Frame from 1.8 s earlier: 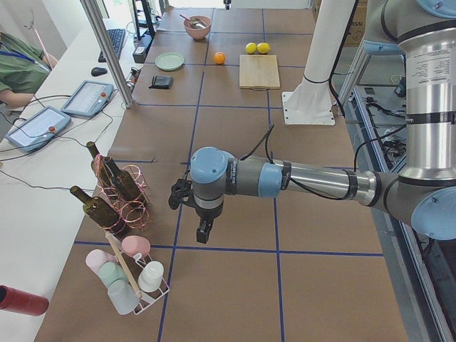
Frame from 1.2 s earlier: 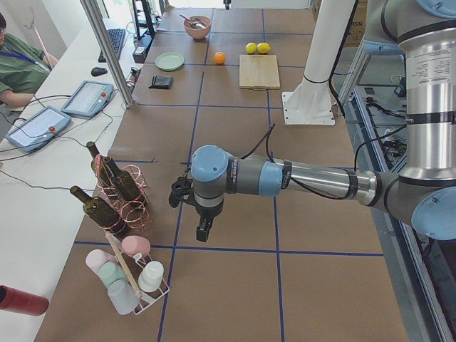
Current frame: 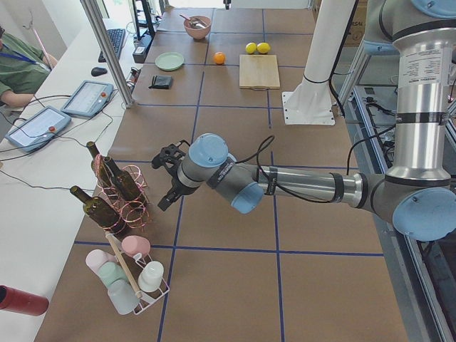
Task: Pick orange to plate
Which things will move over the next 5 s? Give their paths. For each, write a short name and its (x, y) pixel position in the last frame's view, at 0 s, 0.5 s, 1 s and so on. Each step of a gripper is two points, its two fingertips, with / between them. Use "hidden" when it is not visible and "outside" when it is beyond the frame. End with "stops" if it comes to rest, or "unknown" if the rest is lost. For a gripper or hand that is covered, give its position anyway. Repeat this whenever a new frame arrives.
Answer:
light blue plate: (217, 167) (217, 167) (217, 167) (217, 167) (217, 167) (217, 167) (216, 157) (216, 143) (215, 124) (214, 105) (214, 104)
robot's left gripper: (162, 206)/(181, 189) (188, 201)/(200, 182) (206, 191)/(208, 178) (212, 190)/(214, 178) (216, 189)/(217, 180) (217, 185)/(218, 180) (215, 168)/(216, 167) (205, 137)/(205, 136) (209, 119)/(210, 118) (211, 115)/(211, 114) (208, 119)/(211, 110)

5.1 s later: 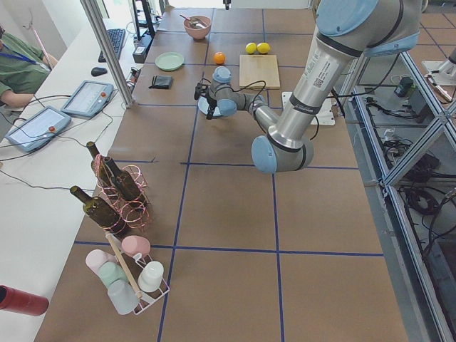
orange: (219, 58) (219, 58) (219, 58) (219, 58) (219, 58) (219, 58) (219, 58) (219, 58) (217, 64) (212, 75) (209, 84)
robot's left gripper: (206, 120)/(209, 109) (185, 130)/(195, 116) (165, 177)/(177, 161) (182, 237)/(193, 212) (198, 253)/(205, 226) (197, 251)/(204, 225) (197, 251)/(205, 225) (198, 251)/(205, 225) (197, 251)/(205, 224) stops
robot's right gripper: (226, 13)/(223, 8) (219, 16)/(214, 11) (213, 25)/(208, 20) (208, 34)/(203, 29) (212, 48)/(208, 41) (218, 58)/(214, 51) (220, 63)/(217, 55) (221, 66)/(218, 57) (220, 67)/(217, 60) (214, 79)/(213, 72) (209, 100)/(209, 91)

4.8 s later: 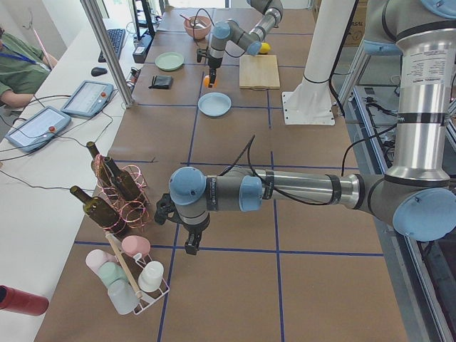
orange: (209, 81) (210, 88) (212, 95) (214, 102) stops
robot's left gripper: (196, 248)/(204, 222) (195, 247)/(203, 221) (195, 246)/(203, 220) (194, 245)/(203, 219) (195, 245)/(203, 219) (194, 243)/(203, 217) (194, 240)/(203, 215) (197, 242)/(206, 217) (205, 248)/(213, 222) stops
robot's right gripper: (210, 91)/(210, 84) (211, 108)/(211, 99) (213, 111)/(213, 101) (208, 103)/(208, 93) (194, 70)/(192, 61) (191, 25)/(185, 17) (209, 8)/(203, 1) (219, 9)/(216, 2) (223, 9)/(221, 3) stops

